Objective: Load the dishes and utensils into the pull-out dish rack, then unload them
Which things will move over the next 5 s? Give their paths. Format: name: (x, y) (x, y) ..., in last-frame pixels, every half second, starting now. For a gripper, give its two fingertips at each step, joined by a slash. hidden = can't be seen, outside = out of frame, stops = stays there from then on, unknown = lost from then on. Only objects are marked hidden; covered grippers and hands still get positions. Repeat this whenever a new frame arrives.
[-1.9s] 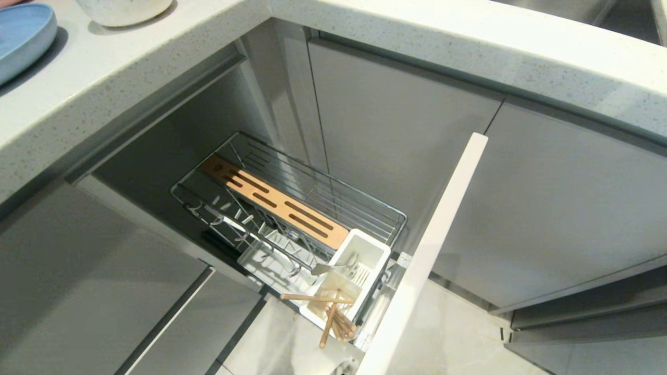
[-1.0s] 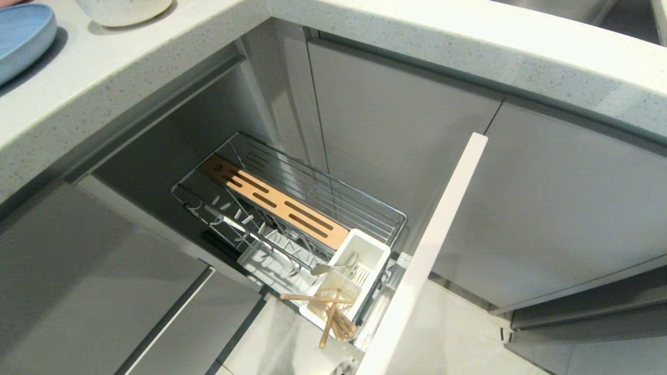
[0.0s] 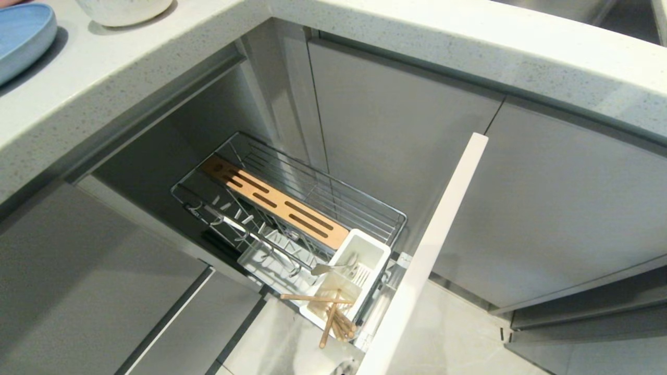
metal fork: hidden hidden hidden hidden (2, 35) (4, 35) hidden (10, 9) (92, 60) (146, 184) (227, 233)
robot's left gripper: outside outside outside outside outside outside outside outside (130, 73)/(130, 70) (212, 186)/(213, 185) (260, 240)/(262, 240)

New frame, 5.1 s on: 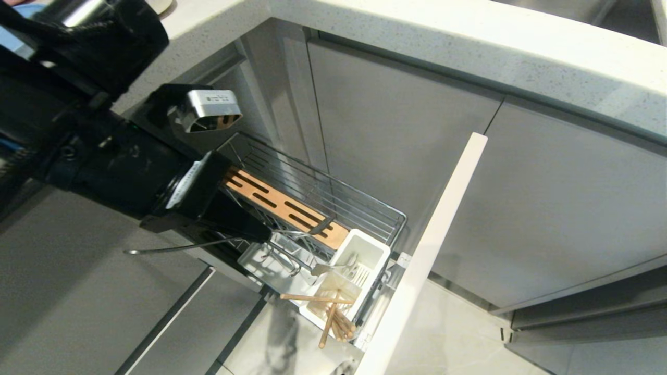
metal fork: (238, 240) (276, 254) (297, 259) (310, 258) (323, 257) (327, 262) (330, 266) (336, 269) stops
robot's left gripper: (266, 243)/(268, 243) (294, 264)/(297, 264) (324, 266)/(326, 266) (340, 273)/(342, 273) (351, 270)/(354, 269) (355, 272)/(357, 272) (351, 275)/(362, 273) (337, 276)/(377, 269) (322, 257)/(377, 242) (309, 222)/(346, 206) (274, 173)/(275, 172)

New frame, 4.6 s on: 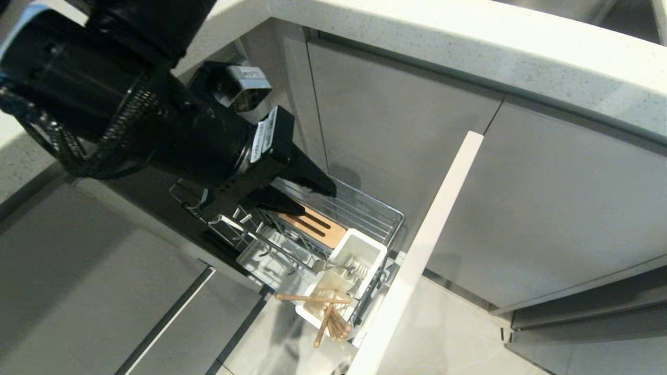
white bowl: (124, 4) (124, 4) (124, 4) (124, 4) (124, 4) (124, 4) (123, 5) (121, 7) (119, 8) (115, 9) (111, 10)
robot's left gripper: (305, 214)/(336, 201) (253, 157)/(254, 157) outside outside outside outside outside outside outside/(197, 1) outside/(195, 6) outside

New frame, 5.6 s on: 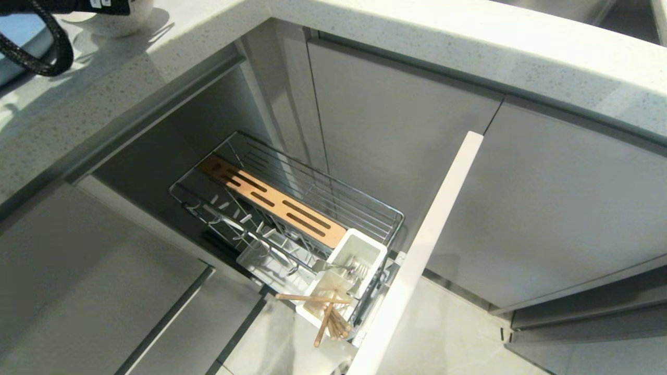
white bowl: (105, 10) hidden hidden hidden (243, 44) (266, 112) (288, 152) (304, 165) (320, 179) (326, 184) (330, 186)
robot's left gripper: outside outside outside outside outside (292, 66)/(293, 62) (301, 118)/(302, 115) (330, 149)/(330, 147) (331, 156)/(332, 155) (330, 150)/(330, 148) (335, 154)/(335, 153)

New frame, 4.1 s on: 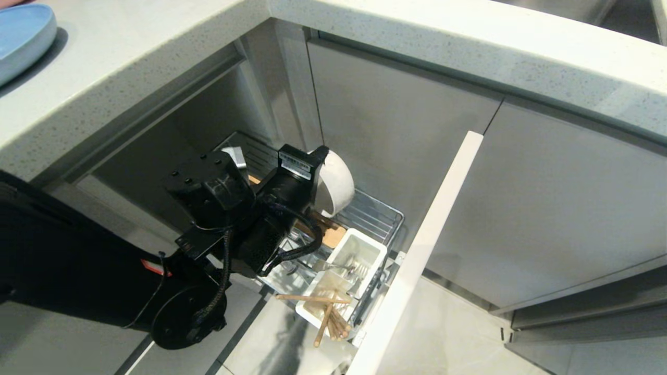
white bowl: (324, 182) (327, 185) (330, 187) (332, 190) (331, 194) stops
robot's left gripper: (330, 154)/(331, 153) (330, 151)/(330, 149) (337, 157)/(337, 155) (339, 167)/(339, 166) (339, 172)/(339, 170) (338, 175)/(340, 165) (337, 182)/(342, 152) (332, 198)/(346, 159) (327, 214)/(356, 177) (328, 179)/(340, 162) (293, 98)/(294, 97)

